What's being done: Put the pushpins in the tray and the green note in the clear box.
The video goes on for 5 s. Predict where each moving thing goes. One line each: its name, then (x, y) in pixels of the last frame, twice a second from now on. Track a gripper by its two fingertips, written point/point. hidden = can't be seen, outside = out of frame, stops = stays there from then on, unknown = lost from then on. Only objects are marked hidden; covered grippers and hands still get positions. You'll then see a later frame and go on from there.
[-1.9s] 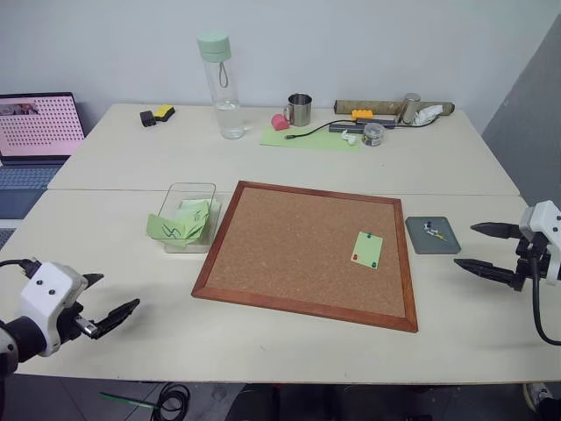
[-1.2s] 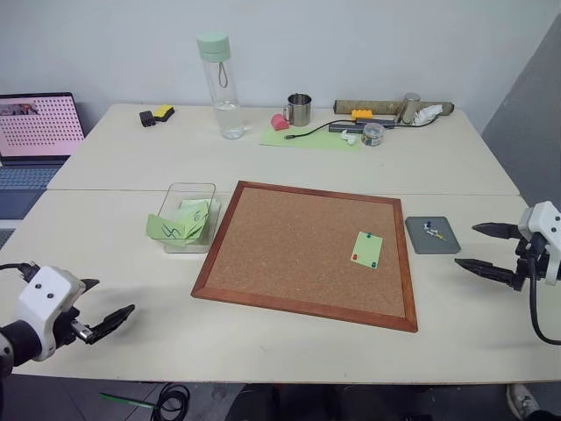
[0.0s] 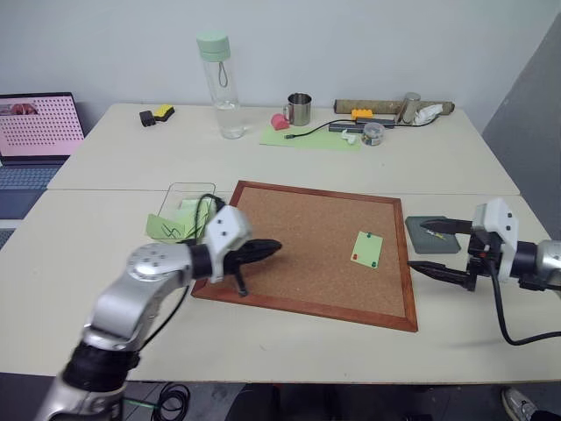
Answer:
teal pushpin: (369, 235) (369, 235) (369, 235) (369, 235) (373, 223) (411, 217) (428, 230) hidden hidden hidden hidden
green pushpin: (374, 264) (374, 264) (374, 264) (374, 264) (374, 264) (374, 264) (374, 264) (374, 264) (374, 264) (374, 264) (376, 252)
left gripper: (280, 243)/(282, 246) (313, 246)/(316, 249) stops
right gripper: (419, 225)/(407, 263) (387, 210)/(368, 239) (376, 223)/(364, 239) (366, 231)/(365, 234) (372, 220)/(370, 222) (410, 215)/(408, 217) (436, 225)/(424, 233) (419, 235)/(407, 246) (392, 246)/(384, 257) (373, 259)/(371, 263) (375, 247)/(373, 251)

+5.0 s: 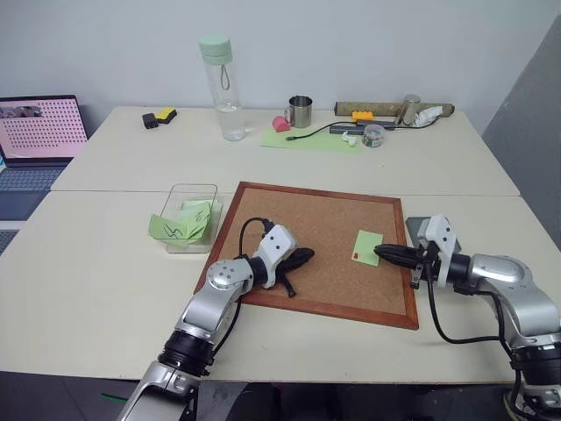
green note: (368, 247) (368, 247) (368, 247) (368, 247) (368, 247) (368, 247) (370, 221) (356, 218) (346, 220) (341, 223) (330, 226)
green pushpin: (376, 252) (423, 239) (435, 240) hidden (435, 240) (435, 240) hidden hidden hidden hidden hidden
red pushpin: (355, 256) (355, 256) (355, 256) (355, 256) (355, 256) (355, 256) (356, 237) (344, 240) (337, 244) (334, 246) (344, 239)
left gripper: (313, 250)/(315, 253) (314, 250)/(316, 253) (314, 251)/(316, 253) (312, 251)/(314, 253) (312, 251)/(314, 253) (313, 252)/(315, 254) (313, 247)/(315, 250) (316, 226)/(328, 231) (331, 218)/(351, 221) (340, 220)/(342, 222) (330, 219)/(331, 221)
right gripper: (375, 247)/(373, 251) (422, 235)/(420, 238) (443, 229)/(426, 240) (384, 239)/(370, 264) (359, 244)/(351, 259) (354, 252)/(351, 257) (354, 234)/(352, 238) (342, 238)/(341, 241) (334, 242)/(333, 246) (331, 244)/(331, 248) (342, 236)/(342, 241)

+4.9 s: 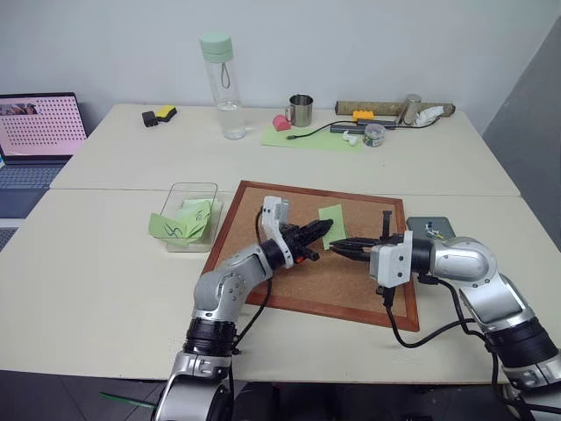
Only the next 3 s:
green note: (332, 227) (323, 223) (324, 225) (325, 223) (280, 220) (234, 217) (198, 215)
red pushpin: (332, 246) (393, 209) (440, 233) (440, 236) hidden hidden hidden
left gripper: (331, 220)/(333, 222) (323, 217)/(324, 218) (323, 218)/(325, 219) (324, 216)/(326, 218) (264, 203)/(276, 203) (203, 190)/(225, 189) (151, 174)/(187, 175)
right gripper: (330, 244)/(330, 248) (392, 206)/(391, 210) (442, 231)/(439, 234) (452, 223)/(427, 239) (419, 213)/(400, 238) (385, 204)/(372, 238) (359, 196)/(353, 238)

